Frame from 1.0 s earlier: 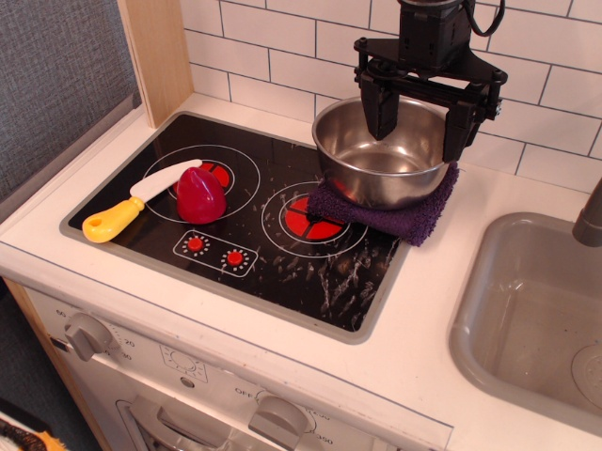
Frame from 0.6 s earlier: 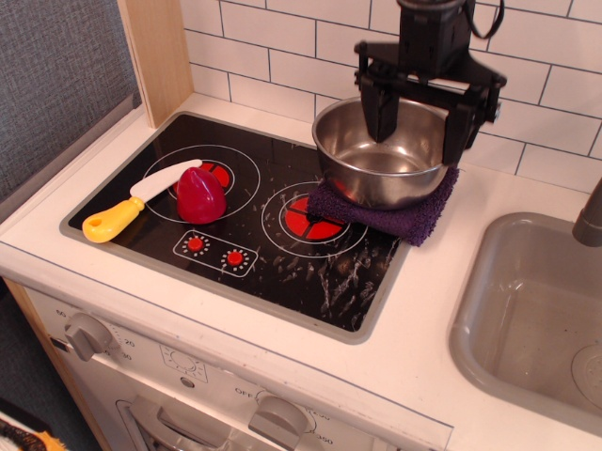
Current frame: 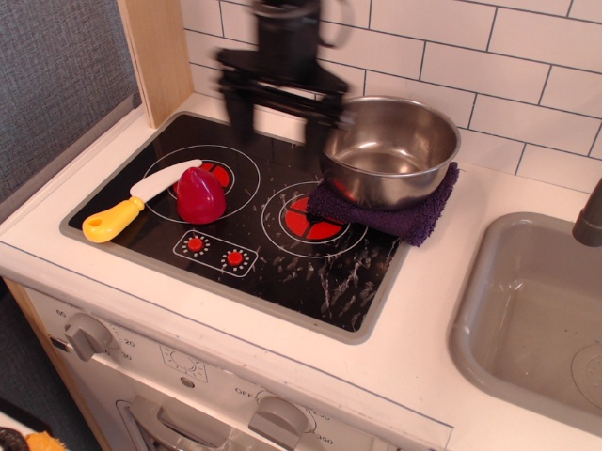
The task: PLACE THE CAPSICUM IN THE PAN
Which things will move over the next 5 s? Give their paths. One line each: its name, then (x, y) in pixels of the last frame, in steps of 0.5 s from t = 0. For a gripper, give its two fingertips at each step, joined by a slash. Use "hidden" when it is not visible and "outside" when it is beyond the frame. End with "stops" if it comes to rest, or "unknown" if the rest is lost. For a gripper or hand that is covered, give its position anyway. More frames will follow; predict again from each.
red toy capsicum: (200, 196) (200, 196) (200, 196) (197, 195) (195, 194) (226, 154) (278, 88) (395, 95) (399, 105) (397, 152) (385, 156)
black robot gripper: (243, 141)/(310, 163) (166, 141)/(231, 163) (144, 177)/(207, 193) (145, 195)/(209, 210) (156, 196)/(217, 209) (197, 157)/(247, 168) (251, 91)/(301, 104) (366, 97)/(415, 111) (369, 105)/(420, 121) (358, 93)/(423, 113) (330, 88)/(399, 110)

